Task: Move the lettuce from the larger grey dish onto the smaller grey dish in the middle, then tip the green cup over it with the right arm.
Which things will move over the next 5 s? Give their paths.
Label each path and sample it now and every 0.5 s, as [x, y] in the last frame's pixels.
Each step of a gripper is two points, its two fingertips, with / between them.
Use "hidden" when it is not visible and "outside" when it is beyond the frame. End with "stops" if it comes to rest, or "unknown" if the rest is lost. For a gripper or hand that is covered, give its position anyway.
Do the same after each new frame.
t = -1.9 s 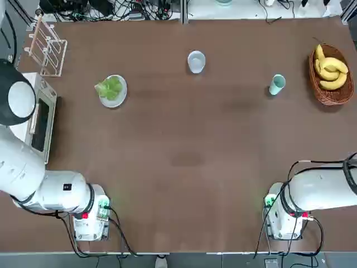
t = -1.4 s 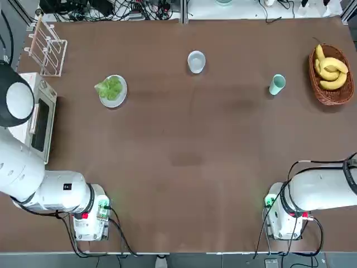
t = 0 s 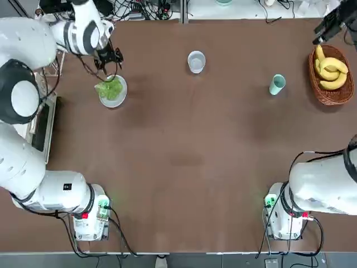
green lettuce: [109, 88] [109, 88] [109, 88] [108, 87] [108, 86] [108, 82] [116, 70] [141, 57] [162, 56] [183, 55] [195, 55]
left gripper: [106, 74]/[121, 69] [99, 87]/[114, 82] [103, 91]/[114, 86] [104, 90]/[112, 86] [105, 88]/[110, 86] [106, 85]/[111, 82] [114, 72]/[119, 70] [139, 59]/[144, 57] [160, 59]/[164, 57] [180, 59]/[185, 57] [192, 59]/[197, 57]
right gripper: [313, 43]/[315, 31] [310, 71]/[303, 56] [301, 83]/[296, 67] [295, 91]/[291, 75] [289, 92]/[287, 75] [287, 89]/[286, 73] [285, 89]/[283, 73] [280, 90]/[279, 73] [277, 92]/[277, 76] [275, 95]/[275, 80] [272, 94]/[272, 79]

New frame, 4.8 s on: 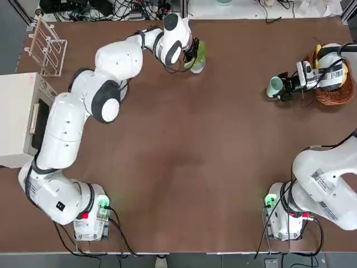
green cup: [275, 87] [271, 80] [267, 72] [261, 62] [255, 52] [246, 44] [230, 41] [219, 42] [213, 47] [209, 52] [208, 55]
left gripper: [192, 59]/[197, 57] [192, 60]/[197, 58] [189, 57]/[195, 54] [182, 50]/[191, 45] [175, 43]/[187, 35] [170, 39]/[184, 29] outside outside outside outside outside
right gripper: [273, 97]/[274, 82] [269, 89]/[270, 75] [264, 81]/[265, 67] [259, 71]/[260, 57] [253, 60]/[254, 47] [243, 52]/[245, 40] [228, 48]/[229, 37] [216, 49]/[218, 38] [210, 54]/[212, 43] [206, 58]/[208, 48] [204, 59]/[207, 50]

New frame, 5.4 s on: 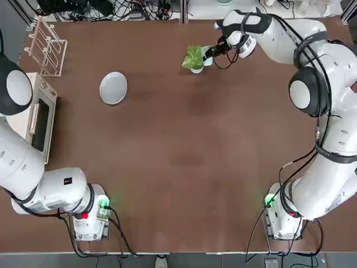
green cup: [207, 56] [204, 57] [202, 57] [201, 58] [201, 60] [201, 60] [201, 60] [201, 60] stops
right gripper: [203, 59]/[206, 51] [201, 60]/[204, 53] [198, 60]/[203, 54] [198, 61]/[203, 55] [197, 61]/[204, 57] [196, 61]/[204, 58] [196, 61]/[205, 59] [196, 61]/[205, 60] [196, 62]/[205, 62] stops

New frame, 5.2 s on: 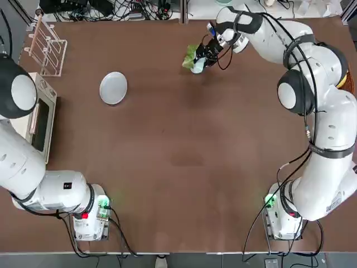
green cup: [199, 63] [200, 63] [200, 63] [201, 63] [210, 57] [233, 47] [262, 63] [268, 70] [273, 78] [276, 81] [276, 82]
right gripper: [194, 61]/[204, 65] [195, 60]/[204, 66] [195, 60]/[205, 68] [196, 58]/[205, 68] [207, 56]/[213, 57] [231, 54]/[232, 43] [262, 71]/[262, 58] [267, 79]/[267, 65] [272, 87]/[272, 72] [277, 91]/[277, 74] [286, 86]/[285, 68]

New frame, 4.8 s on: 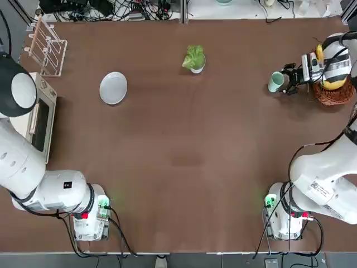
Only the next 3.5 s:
right gripper: [279, 92]/[279, 73] [291, 75]/[291, 58] [287, 47]/[291, 33] [275, 25]/[277, 18] [272, 11]/[286, 10] [283, 5]/[303, 3] [294, 5]/[313, 3] [290, 7]/[311, 5]

